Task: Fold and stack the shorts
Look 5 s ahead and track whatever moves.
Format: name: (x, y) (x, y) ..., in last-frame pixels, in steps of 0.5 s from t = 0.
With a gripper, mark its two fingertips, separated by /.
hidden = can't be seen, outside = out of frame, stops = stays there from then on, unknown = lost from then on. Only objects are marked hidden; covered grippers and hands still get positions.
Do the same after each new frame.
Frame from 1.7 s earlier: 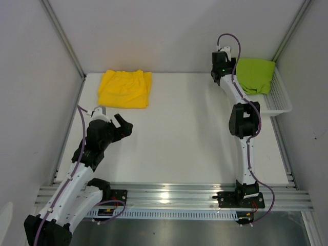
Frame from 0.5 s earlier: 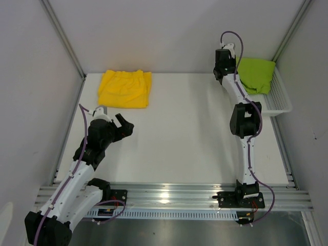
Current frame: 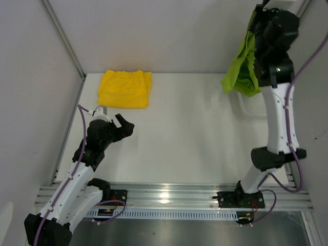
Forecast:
green shorts: (247, 66) (187, 123) (160, 148) (166, 141) (170, 135) (171, 134) (170, 136) (178, 135) (183, 134) (184, 134) (186, 132)
robot's left gripper: (118, 130)/(133, 125) (119, 129)/(134, 124) (118, 127)/(132, 123) (115, 131)/(129, 125) (107, 135)/(121, 126) (100, 139)/(114, 128) (99, 140)/(114, 129) (109, 136)/(124, 128) (107, 137)/(121, 128) (103, 140)/(116, 129) (105, 139)/(119, 130)
robot's right gripper: (262, 7)/(262, 7) (191, 61)/(191, 61) (204, 68)/(209, 70) (172, 120)/(186, 115) (156, 160)/(165, 144) (147, 168)/(150, 160) (204, 99)/(204, 99) (180, 125)/(195, 121) (145, 169)/(159, 158) (142, 164)/(159, 159) (156, 153)/(156, 153)

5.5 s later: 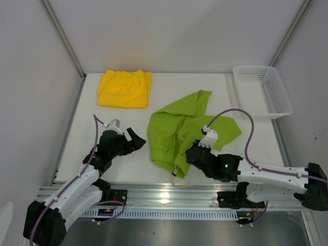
green shorts: (188, 132) (196, 129) (197, 130) (195, 129) (188, 127) (185, 127) (184, 128) stops
robot's left gripper: (132, 146)/(145, 141) (152, 154)/(165, 152) (160, 156)/(172, 155) (170, 152)/(170, 152) (143, 138)/(143, 138) (141, 139)/(141, 139) (141, 138)/(141, 138) (140, 139)/(140, 139) (130, 137)/(141, 132) (130, 140)/(141, 135) (130, 145)/(142, 139)
robot's right gripper: (187, 151)/(187, 151) (211, 146)/(211, 146) (216, 151)/(216, 151) (214, 153)/(214, 153) (204, 156)/(218, 161) (192, 161)/(204, 163) (193, 165)/(193, 165) (195, 169)/(196, 169) (191, 169)/(202, 169) (181, 165)/(192, 161) (159, 162)/(170, 149)

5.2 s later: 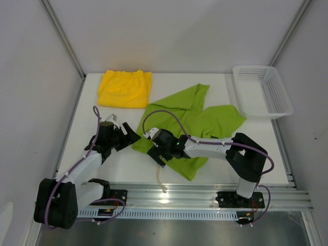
green shorts: (182, 129) (182, 129) (182, 130) (181, 131) (181, 131) (181, 131) (181, 131) (182, 134) (182, 138) (182, 143) (179, 144)
robot's left gripper: (129, 143)/(140, 137) (127, 140)/(138, 134) (127, 141)/(138, 135) (127, 141)/(138, 135) (127, 142)/(138, 136) (129, 144)/(140, 138) (131, 146)/(141, 139) (130, 148)/(140, 141) (128, 147)/(137, 139) (128, 141)/(136, 133) (132, 129)/(133, 129)
robot's right gripper: (160, 161)/(171, 147) (158, 161)/(167, 147) (157, 161)/(165, 147) (155, 158)/(159, 151) (153, 160)/(162, 147) (155, 163)/(164, 150) (156, 160)/(163, 152) (156, 158)/(161, 151) (153, 160)/(159, 153) (143, 171)/(150, 163) (134, 176)/(147, 163)

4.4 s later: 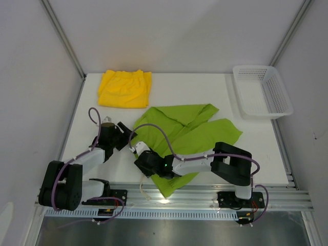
green shorts: (182, 142) (180, 143) (177, 144) (176, 144) (176, 143) (176, 142) (176, 142) (176, 142) (176, 142) (178, 141) (176, 132)
robot's left gripper: (127, 142)/(135, 134) (132, 132)/(133, 131) (136, 115)/(136, 115) (127, 113)/(138, 105) (127, 141)/(138, 133) (129, 155)/(140, 147) (126, 163)/(137, 153) (121, 169)/(133, 158) (125, 170)/(133, 161) (130, 158)/(130, 158) (127, 152)/(127, 152)
robot's right gripper: (144, 169)/(151, 162) (134, 176)/(148, 164) (151, 158)/(167, 150) (192, 150)/(207, 156) (211, 160)/(224, 174) (216, 165)/(225, 178) (214, 164)/(224, 178) (214, 162)/(223, 177) (212, 160)/(222, 175) (208, 157)/(217, 170) (205, 145)/(210, 153)

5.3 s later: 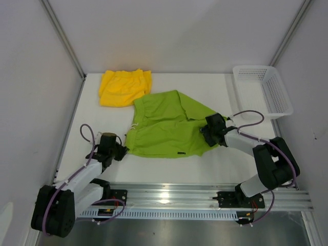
green shorts: (174, 127) (176, 123) (173, 124) (174, 124) (175, 123) (177, 120) (179, 118) (170, 104) (164, 91) (163, 118) (170, 115)
robot's left gripper: (127, 149)/(127, 149) (129, 143)/(129, 143) (127, 141)/(127, 141) (127, 139)/(127, 139) (127, 139)/(127, 139) (127, 140)/(127, 140) (124, 118)/(124, 118) (107, 71)/(107, 71) (101, 63)/(101, 63) (68, 84)/(68, 84) (96, 58)/(96, 58)
robot's right gripper: (202, 132)/(207, 140) (212, 124)/(220, 134) (222, 144)/(227, 150) (222, 150)/(228, 158) (222, 153)/(227, 161) (224, 154)/(224, 154) (233, 133)/(233, 133) (240, 90)/(240, 90) (247, 73)/(247, 73) (265, 91)/(265, 91) (260, 74)/(260, 74)

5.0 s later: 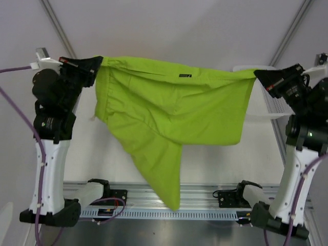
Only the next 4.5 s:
green shorts: (171, 113) (177, 56) (168, 106) (157, 137) (169, 154) (173, 140) (173, 136) stops
folded yellow shorts: hidden (126, 89) (126, 89) (126, 89) (126, 89) (126, 89) (126, 89) (126, 89) (125, 89) (119, 89)
robot's left gripper: (100, 57)/(100, 57) (104, 29)/(104, 29) (82, 67)/(82, 67) (111, 72)/(111, 72) (133, 109)/(133, 109) (144, 90)/(144, 90) (145, 85)/(153, 74) (126, 81)/(135, 69) (130, 93)/(137, 82) (111, 94)/(115, 81)
robot's right gripper: (257, 71)/(257, 71) (263, 40)/(263, 40) (267, 85)/(267, 85) (252, 84)/(252, 84) (232, 118)/(232, 118) (234, 106)/(234, 106) (235, 86)/(241, 98) (211, 87)/(219, 94) (195, 95)/(203, 101) (190, 103)/(198, 109)

